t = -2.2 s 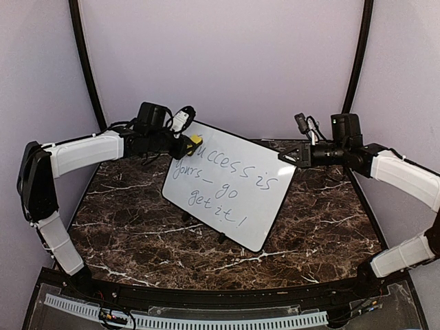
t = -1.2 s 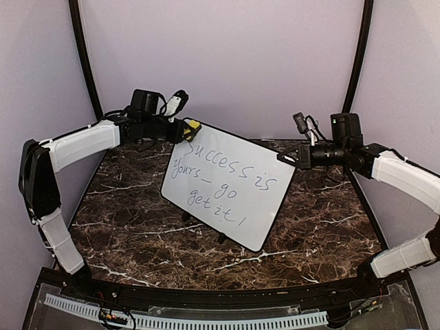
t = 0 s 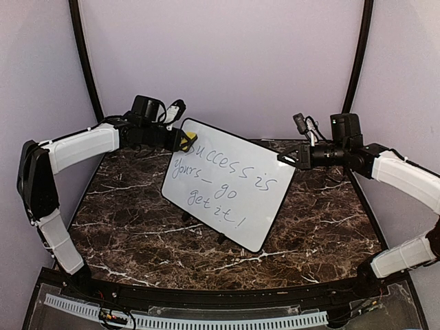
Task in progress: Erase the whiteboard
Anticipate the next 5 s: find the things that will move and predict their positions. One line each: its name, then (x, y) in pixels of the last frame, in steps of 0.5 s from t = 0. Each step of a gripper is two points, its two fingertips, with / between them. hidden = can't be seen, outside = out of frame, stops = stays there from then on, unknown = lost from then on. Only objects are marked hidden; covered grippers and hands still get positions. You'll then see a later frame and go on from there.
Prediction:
yellow and black eraser: (188, 142) (188, 144) (193, 141) (193, 147) (195, 140) (189, 148) (188, 139) (184, 155) (185, 152) (182, 163) (184, 161)
robot's left gripper: (185, 141)/(191, 142) (185, 144)/(190, 145) (190, 140)/(196, 142) (191, 145)/(196, 146) (194, 137)/(199, 139) (184, 157)/(190, 159) (185, 138)/(190, 139) (182, 155)/(187, 156) (183, 151)/(188, 152) (180, 167)/(185, 167) (183, 151)/(188, 151)

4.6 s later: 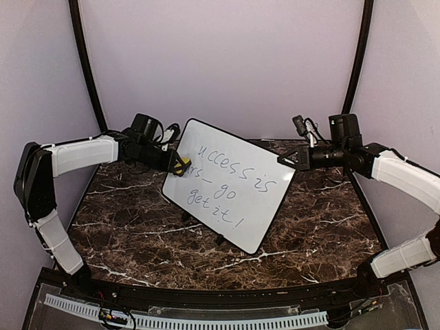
yellow and black eraser: (181, 166) (184, 160) (188, 152) (190, 154) (191, 158) (197, 148) (194, 159) (198, 149) (196, 159) (199, 152) (200, 152)
robot's left gripper: (180, 166)/(185, 166) (183, 154)/(188, 154) (184, 157)/(189, 158) (190, 144)/(195, 144) (190, 160)/(195, 161) (195, 146)/(200, 147) (191, 161)/(196, 162) (196, 148)/(200, 148) (192, 165)/(197, 166) (199, 147)/(203, 148) (195, 159)/(199, 160)

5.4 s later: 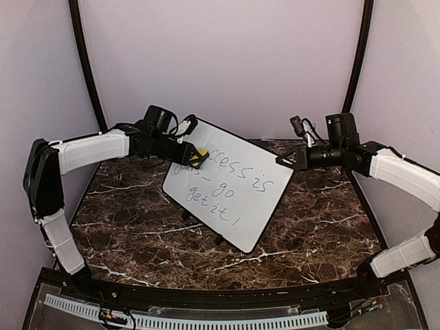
yellow and black eraser: (199, 158) (202, 158) (202, 164) (205, 160) (208, 154) (210, 152) (210, 158) (210, 164) (211, 170) (217, 155) (214, 163)
robot's left gripper: (197, 158)/(202, 159) (200, 159)/(204, 161) (200, 164)/(205, 165) (206, 153)/(210, 154) (203, 159)/(208, 160) (208, 152)/(212, 154) (206, 162)/(210, 163) (209, 159)/(214, 160) (207, 173)/(211, 174) (216, 152)/(221, 153) (209, 169)/(213, 170)

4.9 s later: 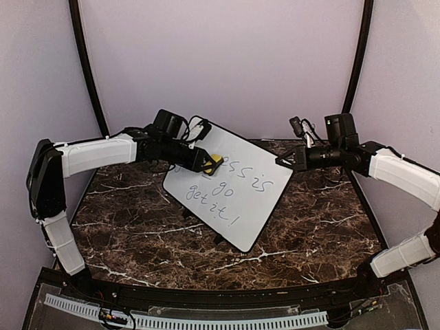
yellow and black eraser: (213, 164) (218, 158) (219, 157) (218, 159) (217, 164) (215, 172) (221, 160) (215, 172) (222, 164) (216, 176) (223, 164)
robot's left gripper: (211, 164)/(215, 165) (212, 165)/(217, 166) (215, 160)/(219, 162) (211, 169)/(215, 171) (217, 157)/(221, 159) (212, 173)/(216, 174) (218, 158)/(223, 159) (212, 174)/(216, 175) (220, 164)/(224, 165) (213, 177)/(217, 178) (220, 164)/(224, 166)

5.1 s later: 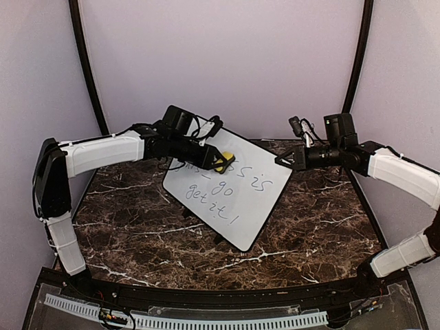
yellow and black eraser: (224, 162) (221, 175) (222, 170) (221, 169) (219, 174) (226, 165) (222, 176) (228, 167) (226, 175) (227, 177) (233, 171)
robot's left gripper: (221, 162)/(225, 163) (218, 174)/(222, 176) (219, 169)/(223, 171) (220, 165)/(224, 167) (216, 175)/(221, 176) (224, 165)/(228, 167) (219, 176)/(224, 178) (227, 164)/(232, 165) (221, 177)/(226, 179) (226, 174)/(230, 176) (230, 175)/(235, 177)

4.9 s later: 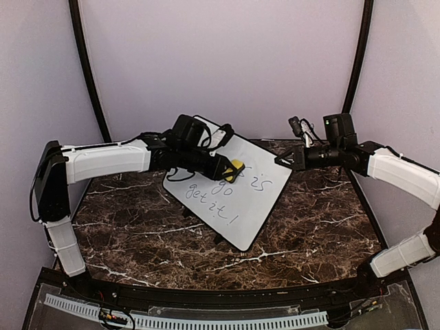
yellow and black eraser: (233, 171) (234, 177) (234, 179) (234, 178) (234, 176) (234, 174) (235, 172) (235, 174) (236, 180) (235, 183) (233, 184)
robot's left gripper: (231, 171)/(235, 173) (225, 188)/(230, 190) (233, 175)/(238, 177) (230, 177)/(235, 180) (235, 161)/(239, 163) (230, 173)/(234, 175) (233, 170)/(237, 173) (235, 168)/(239, 170) (236, 173)/(240, 175) (234, 177)/(239, 180) (239, 168)/(243, 171)

